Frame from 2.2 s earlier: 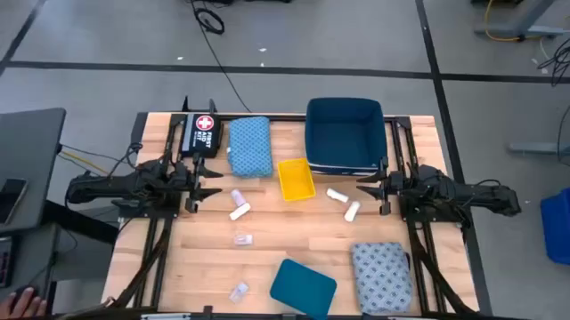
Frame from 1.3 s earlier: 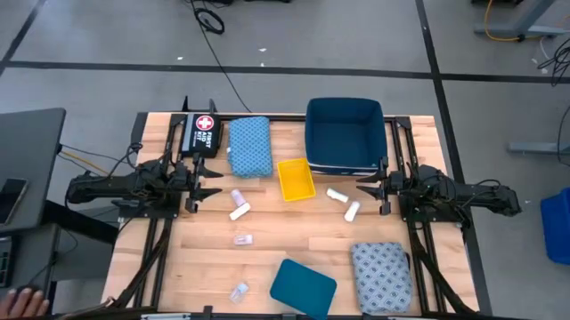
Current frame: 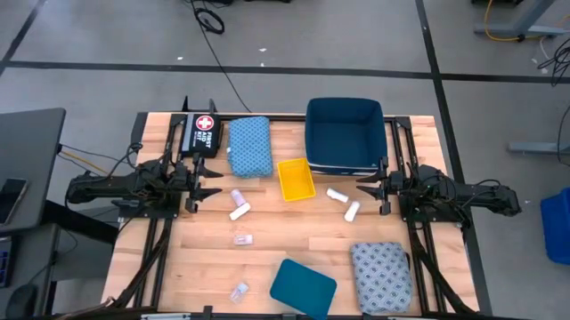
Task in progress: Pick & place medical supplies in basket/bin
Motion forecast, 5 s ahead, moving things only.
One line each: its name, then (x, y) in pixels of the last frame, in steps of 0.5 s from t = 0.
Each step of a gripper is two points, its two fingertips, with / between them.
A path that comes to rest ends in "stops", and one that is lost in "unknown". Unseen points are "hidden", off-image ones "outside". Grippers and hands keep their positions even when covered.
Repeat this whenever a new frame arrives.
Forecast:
robot's right gripper: (356, 186)/(356, 181) (356, 186)/(356, 181) (356, 186)/(356, 181) (357, 182)/(357, 176) (358, 181)/(358, 175) (358, 180)/(358, 174) (341, 189)/(342, 179) (334, 207)/(334, 195) (338, 204)/(339, 193) (339, 203)/(340, 192) (335, 206)/(335, 205)

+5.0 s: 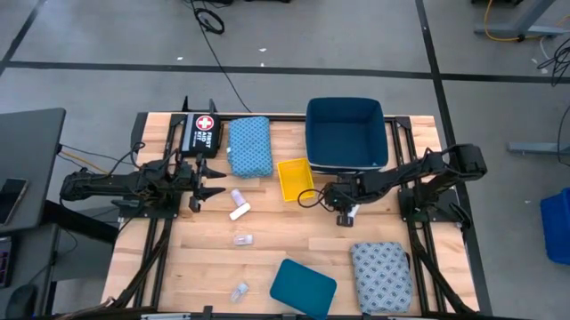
white gauze roll: hidden hidden (299, 199) (295, 183) stops
robot's left gripper: (226, 176)/(225, 187) (226, 176)/(225, 187) (226, 176)/(225, 187) (226, 175)/(225, 186) (226, 176)/(225, 187) (232, 181)/(232, 190) (238, 187)/(237, 198) stops
robot's right gripper: (335, 206)/(335, 205) (323, 216)/(323, 214) (300, 194)/(300, 192) (298, 185)/(299, 183) (296, 195)/(296, 182) (291, 198)/(290, 185) (321, 207)/(319, 195) (348, 218)/(344, 206) (358, 214)/(353, 204) (347, 216)/(343, 208) (338, 219)/(338, 218)

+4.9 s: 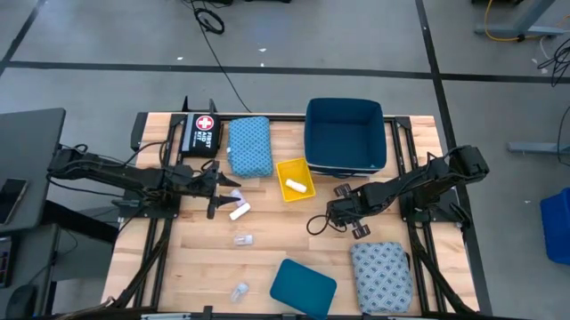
white gauze roll: hidden hidden (292, 202) (291, 185) (291, 190) stops
white gauze roll: (240, 212) (240, 212) (240, 212) (240, 212) (240, 212) (240, 212) (240, 212) (242, 212) (244, 215) (246, 220) (252, 212)
robot's left gripper: (242, 186)/(241, 197) (242, 186)/(241, 197) (242, 186)/(241, 197) (242, 186)/(241, 197) (242, 185)/(241, 196) (240, 184)/(241, 193) (240, 203)/(241, 212) (236, 211)/(240, 221) (236, 212)/(239, 219) (237, 220)/(237, 221) (253, 217)/(253, 218)
robot's right gripper: (343, 216)/(343, 215) (316, 225)/(316, 224) (290, 195)/(290, 194) (293, 184)/(293, 183) (294, 190)/(294, 178) (296, 195)/(296, 183) (301, 197)/(302, 185) stops

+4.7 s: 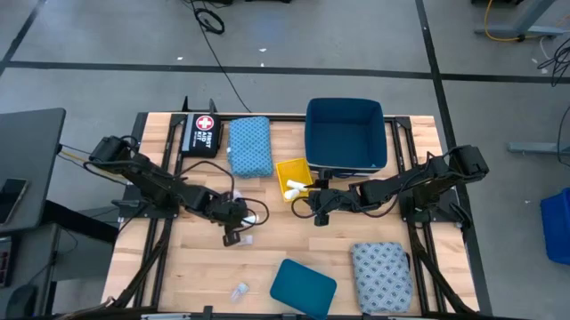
white gauze roll: (247, 222) (257, 204) (267, 186) (283, 178) (294, 176) (296, 181) stops
robot's left gripper: (243, 224)/(243, 224) (267, 215)/(267, 216) (269, 189)/(269, 190) (283, 176)/(283, 176) (292, 182)/(292, 184) (292, 180)/(293, 187) (292, 181)/(292, 193) (269, 198)/(267, 211) (249, 201)/(244, 214) (245, 194)/(239, 207) (245, 194)/(239, 208)

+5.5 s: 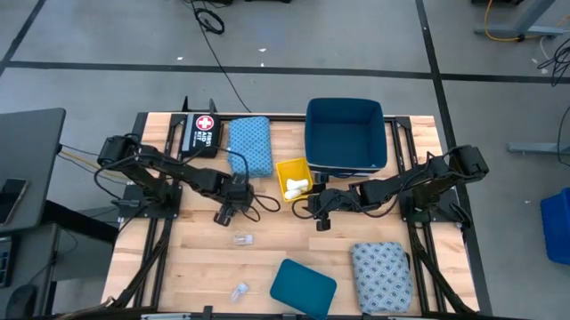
small translucent pill bottle: hidden hidden hidden hidden (279, 234) (288, 261) (297, 283) (289, 269) (288, 266) (288, 262) (288, 259)
flat teal tray: (303, 288) (303, 288) (303, 288) (303, 288) (303, 288) (303, 288) (303, 288) (299, 283) (297, 281) (295, 280) (292, 278)
robot's left gripper: (243, 199)/(239, 208) (248, 198)/(247, 204) (266, 206)/(264, 212) (278, 212)/(276, 219) (288, 233)/(285, 241) (298, 258)/(294, 265) (305, 284)/(301, 291) (296, 270)/(292, 277) (294, 263)/(289, 273) (297, 268)/(289, 281) (272, 247)/(267, 260)
robot's right gripper: (303, 207)/(302, 194) (302, 207)/(302, 194) (293, 215)/(292, 201) (333, 202)/(332, 188) stops

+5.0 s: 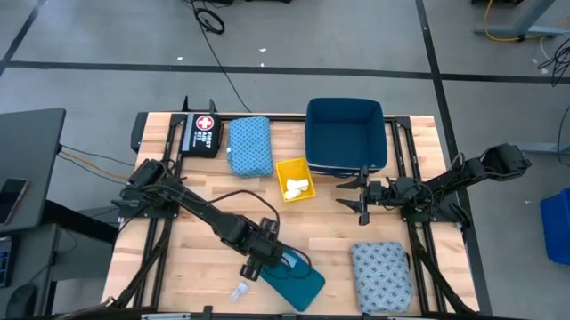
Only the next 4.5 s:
small translucent pill bottle: hidden hidden hidden hidden hidden hidden (243, 240) (244, 242) (250, 240) (268, 250)
robot's left gripper: (272, 247)/(267, 260) (265, 241)/(262, 255) (270, 242)/(267, 257) (277, 242)/(274, 257) (253, 229)/(253, 242) (245, 231)/(244, 246) (245, 234)/(245, 249) (246, 238)/(246, 245) (254, 235)/(254, 242) (275, 248)/(272, 256)

